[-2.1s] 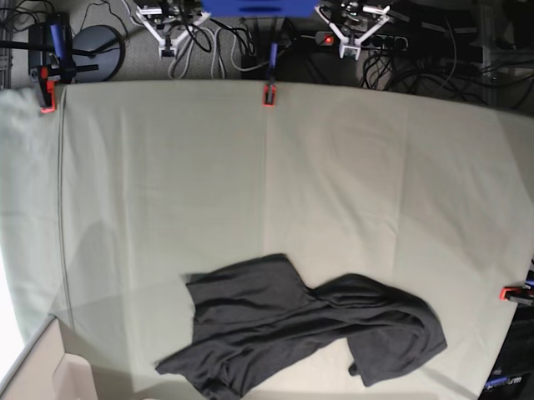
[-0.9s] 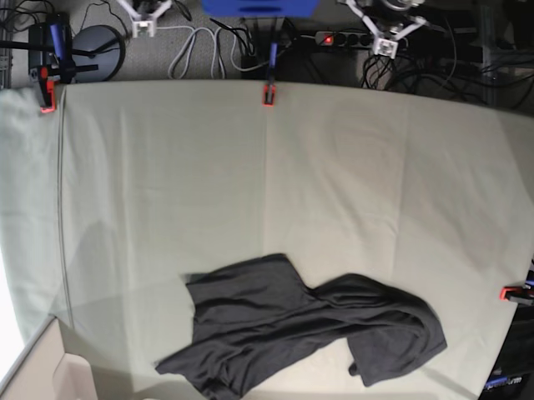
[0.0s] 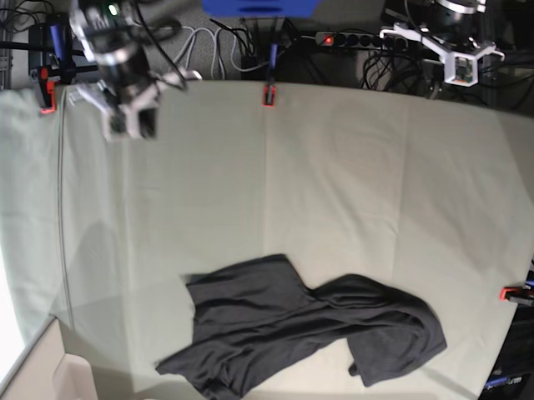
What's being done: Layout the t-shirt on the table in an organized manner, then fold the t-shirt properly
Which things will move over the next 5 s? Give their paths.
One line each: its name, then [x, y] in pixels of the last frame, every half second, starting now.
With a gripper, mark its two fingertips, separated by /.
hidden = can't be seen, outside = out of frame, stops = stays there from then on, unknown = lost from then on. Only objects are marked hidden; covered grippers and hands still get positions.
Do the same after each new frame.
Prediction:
black t-shirt with colorful print: [302, 325] [302, 325] [302, 325] [302, 325] [302, 325] [302, 325] [302, 325] [302, 325] [302, 324] [291, 307] [274, 281]
robot's left gripper: [429, 94]/[429, 94] [427, 93]/[426, 93] [424, 91]/[424, 91] [425, 109]/[425, 109] [425, 109]/[425, 109] [425, 105]/[425, 105] [425, 104]/[425, 104] [425, 104]/[425, 104] [425, 104]/[425, 104] [437, 102]/[436, 102] [437, 110]/[436, 110]
robot's right gripper: [152, 133]/[151, 133] [222, 246]/[221, 246] [231, 302]/[206, 309] [191, 284]/[166, 284] [202, 282]/[177, 283] [211, 286]/[201, 286] [234, 282]/[230, 282] [252, 265]/[227, 265] [263, 258]/[253, 260] [258, 261]/[256, 262] [252, 250]/[250, 251]

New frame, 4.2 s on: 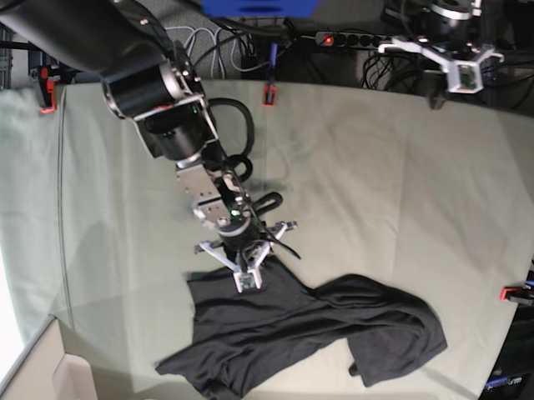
black t-shirt with colorful print: [302, 324] [285, 298] [268, 272] [251, 249] [232, 233] [220, 223] [235, 222] [256, 214] [260, 193] stops
robot's left gripper: [433, 104]/[433, 104] [436, 102]/[436, 102] [437, 110]/[437, 110] [450, 142]/[429, 142] [446, 202]/[414, 207] [411, 224]/[383, 231] [401, 238]/[399, 239] [513, 213]/[511, 214] outside [532, 165]/[532, 166] [529, 163]/[528, 164]
robot's right gripper: [258, 259]/[256, 259] [265, 257]/[263, 258] [220, 214]/[218, 215] [81, 175]/[79, 175] [54, 145]/[52, 144] [57, 141]/[56, 140] [59, 141]/[58, 140] [61, 146]/[60, 146] [76, 123]/[74, 123] [72, 129]/[50, 122] [141, 206]/[114, 203]

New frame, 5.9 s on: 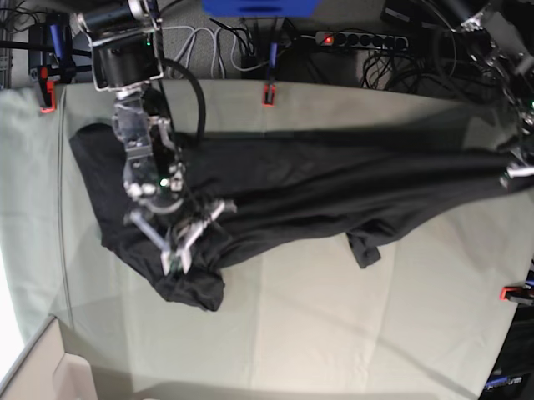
black t-shirt with colorful print: [262, 196] [261, 232] [255, 242] [246, 237] [246, 237] [245, 226] [241, 206] [238, 196] [239, 196] [244, 198] [248, 201]
robot's left gripper: outside outside [490, 319]/[488, 320] [501, 243]/[466, 270] [499, 194]/[463, 220] [512, 183]/[479, 212] [509, 195]/[478, 226] [472, 205]/[441, 233] [468, 207]/[457, 216] [486, 265]/[485, 266] [449, 364]/[448, 364]
robot's right gripper: [192, 236]/[190, 237] [186, 338]/[183, 338] [185, 365]/[164, 366] [216, 257]/[187, 261] [238, 208]/[212, 215] [224, 175]/[223, 176] [242, 79]/[241, 80] [243, 77]/[242, 77] [243, 77]/[241, 78] [241, 79]/[240, 80] [241, 82]/[240, 82]

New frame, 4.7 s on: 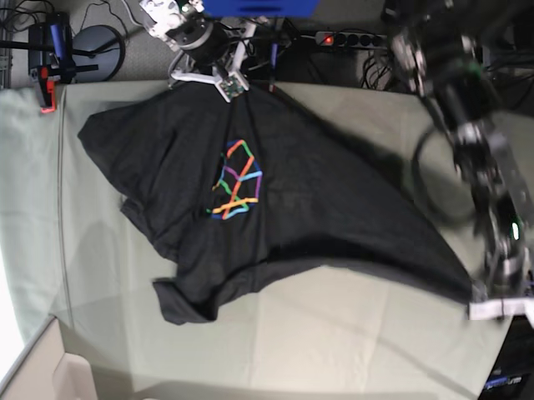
black t-shirt with colorful print: [254, 201] [244, 202] [240, 200] [239, 210] [243, 212] [270, 213] [300, 202] [294, 200] [287, 202] stops
robot's left gripper: [495, 316]/[494, 317] [435, 383]/[433, 385] [418, 347]/[389, 361] [431, 234]/[412, 244] [393, 232]/[392, 233] [494, 262]/[493, 263] outside [512, 292]/[510, 293] [439, 266]/[421, 281] [490, 217]/[473, 234] [467, 211]/[461, 216]
robot's right gripper: [241, 80]/[240, 81] [240, 82]/[239, 82] [246, 100]/[245, 101] [207, 157]/[195, 161] [204, 157]/[184, 164] [206, 154]/[186, 162] [211, 154]/[190, 161] [210, 151]/[190, 158] [215, 124]/[195, 131] stops

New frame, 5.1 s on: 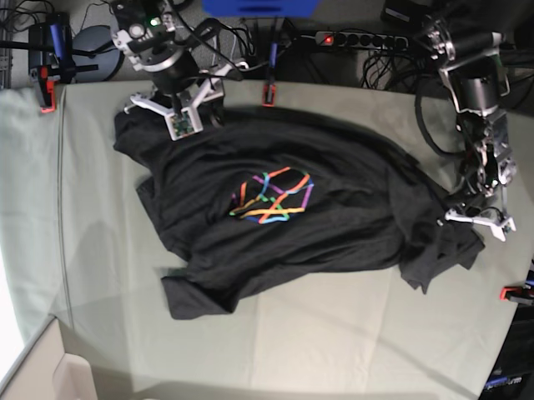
black t-shirt with colorful print: [287, 202] [296, 206] [312, 197] [317, 193] [314, 195] [318, 242] [295, 343] [222, 369] [271, 319] [252, 293] [246, 276]
robot's left gripper: [464, 211]/[464, 211] [506, 201]/[506, 202] outside outside outside [501, 343]/[501, 344] outside outside [487, 321]/[486, 321] [507, 222]/[507, 223] [444, 245]/[440, 250]
robot's right gripper: [217, 122]/[197, 129] [214, 125]/[194, 131] [182, 136]/[155, 141] [165, 130]/[137, 133] [150, 132]/[148, 132] [91, 291]/[89, 291] outside outside [68, 303]/[66, 302] [92, 193]/[90, 193] [79, 159]/[78, 159]

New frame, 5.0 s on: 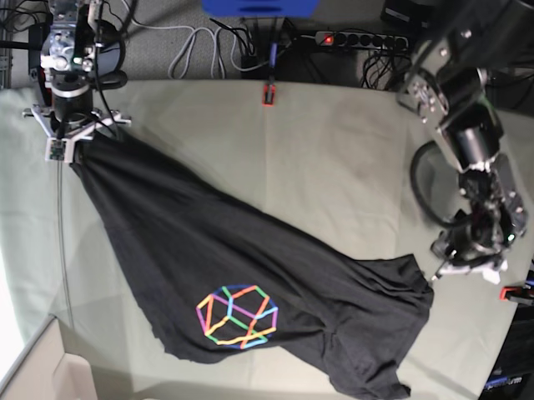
black t-shirt with colorful print: [245, 275] [245, 274] [253, 272] [265, 269] [277, 265] [305, 258] [304, 253] [304, 254] [305, 254] [307, 228] [320, 183]
robot's left gripper: [443, 246]/[437, 254] [426, 259]/[398, 276] [419, 261]/[395, 273] [424, 255]/[423, 255] [474, 232]/[473, 233] [524, 166]/[523, 166] [504, 144]/[503, 145] [506, 152]/[505, 152] [511, 154]/[510, 154] outside outside
robot's right gripper: [80, 159]/[77, 159] [86, 156]/[68, 154] [86, 157]/[68, 155] [72, 153]/[55, 149] [59, 144]/[43, 140] [60, 108]/[43, 105] [118, 159]/[96, 158] [131, 191]/[102, 190] [131, 162]/[117, 162] [112, 123]/[110, 123] [131, 75]/[128, 75]

